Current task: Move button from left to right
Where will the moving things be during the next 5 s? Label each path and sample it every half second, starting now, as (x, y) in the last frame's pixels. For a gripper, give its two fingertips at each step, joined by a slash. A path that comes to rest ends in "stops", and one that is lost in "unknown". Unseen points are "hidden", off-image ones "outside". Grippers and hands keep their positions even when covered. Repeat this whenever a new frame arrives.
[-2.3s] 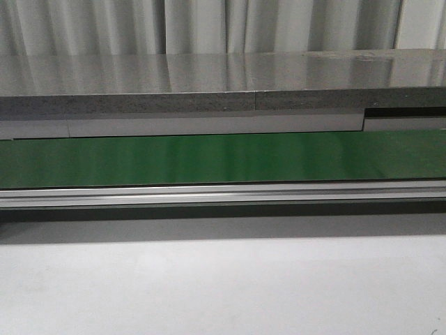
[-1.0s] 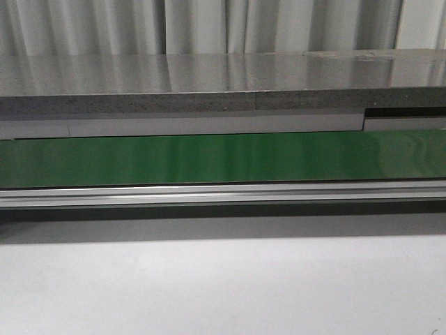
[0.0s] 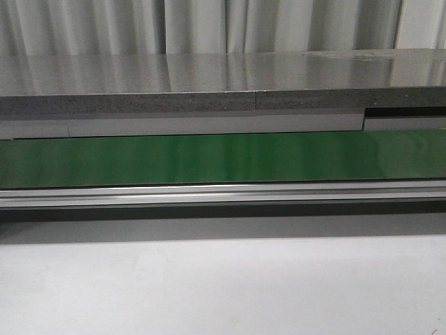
black push button with yellow cap: hidden hidden hidden (6, 149) (33, 151) (61, 152) (88, 154) (123, 154) (158, 153) (193, 152) (228, 151)

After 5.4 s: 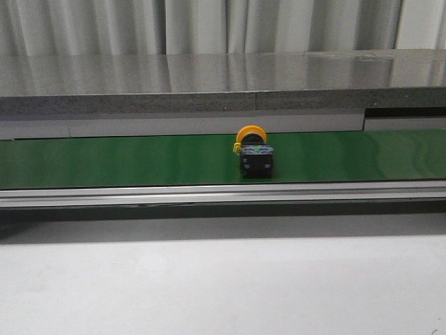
black push button with yellow cap: (254, 151) (291, 150) (325, 150) (359, 149) (393, 149) (421, 148) (427, 130) (443, 73) hidden hidden hidden
robot's right gripper: outside outside outside outside (423, 105)/outside (410, 155)/outside (417, 145)/outside outside outside outside outside

